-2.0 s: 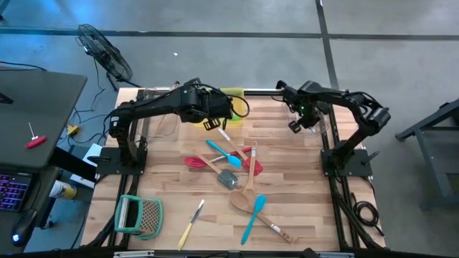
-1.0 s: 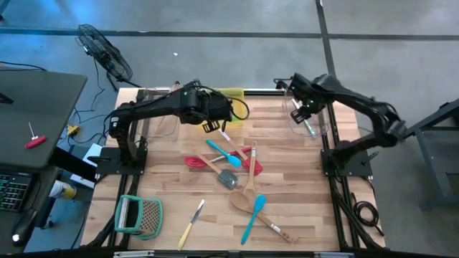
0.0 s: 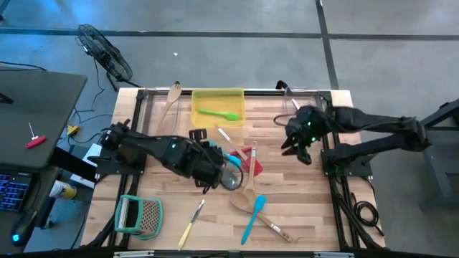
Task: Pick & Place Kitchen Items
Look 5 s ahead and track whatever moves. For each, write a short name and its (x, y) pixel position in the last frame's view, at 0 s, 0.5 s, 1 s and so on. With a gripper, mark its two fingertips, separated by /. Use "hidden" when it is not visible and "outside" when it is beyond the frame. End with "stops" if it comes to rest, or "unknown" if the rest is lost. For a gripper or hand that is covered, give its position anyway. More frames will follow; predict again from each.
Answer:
robot's left gripper: (211, 150)/(212, 158) (213, 150)/(212, 158) (216, 165)/(214, 171) (216, 165)/(214, 171) (218, 164)/(215, 170) (218, 166)/(215, 172) (217, 167)/(215, 173) (217, 168)/(215, 172) (215, 168)/(214, 171) (214, 166)/(213, 169) (213, 165)/(212, 168)
robot's right gripper: (281, 155)/(280, 149) (274, 176)/(272, 171) (277, 187)/(274, 181) (275, 185)/(272, 179) stops

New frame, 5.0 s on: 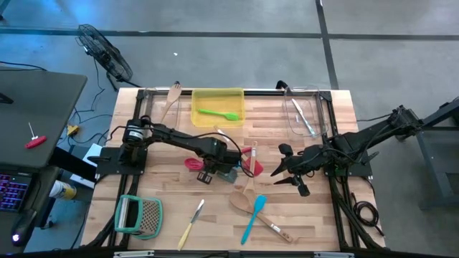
grey spatula with wooden handle: (215, 168) (216, 166) (217, 164) (217, 160) (217, 157) (218, 149) (219, 134) (221, 118) (225, 105) (229, 96) (230, 95)
robot's left gripper: (213, 165)/(212, 168) (213, 164)/(211, 167) (216, 160)/(214, 163) (216, 156)/(214, 159) (215, 151)/(213, 154) (216, 145)/(214, 148) (219, 128)/(218, 132) (220, 112)/(219, 115) (228, 104)/(227, 107) (235, 96)/(235, 99) (234, 94)/(234, 97)

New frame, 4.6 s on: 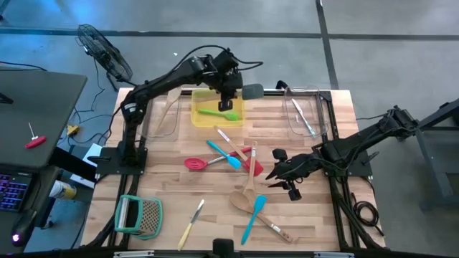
grey spatula with wooden handle: (230, 95) (230, 96) (229, 96) (227, 97) (224, 98) (222, 99) (220, 99) (219, 101) stops
robot's left gripper: (236, 94)/(236, 97) (233, 95)/(234, 98) (234, 95)/(234, 97) (233, 97)/(233, 99) (229, 95)/(229, 97) (225, 96)/(226, 98) (224, 95)/(224, 98) (223, 99)/(224, 101) (223, 100)/(224, 103) (222, 99)/(224, 104) (217, 98)/(221, 106)

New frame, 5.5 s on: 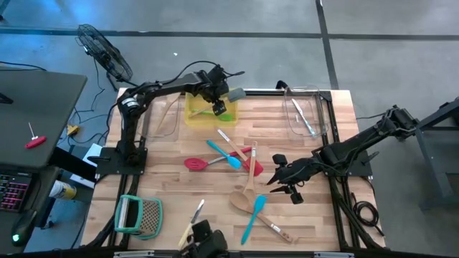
robot's left gripper: (219, 98)/(223, 106) (216, 116)/(220, 124) (214, 147)/(216, 156) (201, 173)/(204, 183) (196, 183)/(199, 194) (193, 202)/(198, 213) (225, 210)/(231, 220) (237, 216)/(243, 225) (242, 202)/(247, 213) (227, 172)/(235, 184) (210, 153)/(220, 164)
robot's right gripper: (269, 192)/(267, 185) (270, 192)/(267, 186) (270, 192)/(267, 186) (270, 192)/(267, 186) (265, 191)/(263, 184) (260, 184)/(258, 177) (268, 199)/(264, 193) (289, 226)/(283, 220) (285, 221)/(281, 215) (274, 218)/(270, 213) (268, 223)/(262, 220)

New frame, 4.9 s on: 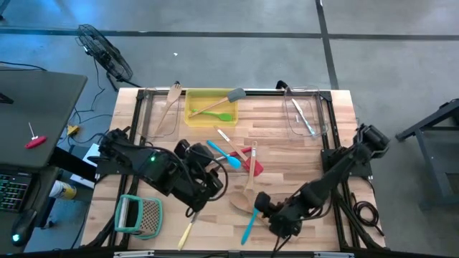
robot's right gripper: (268, 221)/(263, 217) (260, 225)/(255, 222) (259, 224)/(254, 221) (256, 222)/(251, 218) (253, 221)/(248, 216) (239, 220)/(233, 215) (251, 229)/(245, 225) (255, 232)/(249, 228) (255, 227)/(250, 223) stops

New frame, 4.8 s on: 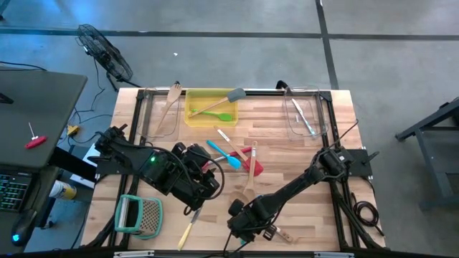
teal silicone spoon: (253, 219) (253, 218) (253, 217) (254, 217) (256, 216) (257, 216) (262, 222) (284, 239) (280, 242) (269, 240) (256, 231)
robot's left gripper: (206, 158)/(215, 169) (206, 158)/(215, 169) (206, 158)/(215, 168) (206, 158)/(215, 168) (206, 158)/(215, 168) (206, 157)/(215, 168) (206, 157)/(215, 168) (215, 161)/(222, 174) (244, 186)/(247, 203) (247, 194)/(248, 211) (248, 229)/(244, 248)
robot's right gripper: (252, 226)/(247, 223) (256, 222)/(251, 218) (254, 220)/(252, 219) (254, 220)/(253, 220) (256, 219)/(255, 219) (259, 218)/(258, 217) (263, 222)/(262, 222) (277, 234)/(276, 233) outside (268, 256)/(267, 255) (254, 231)/(253, 230)

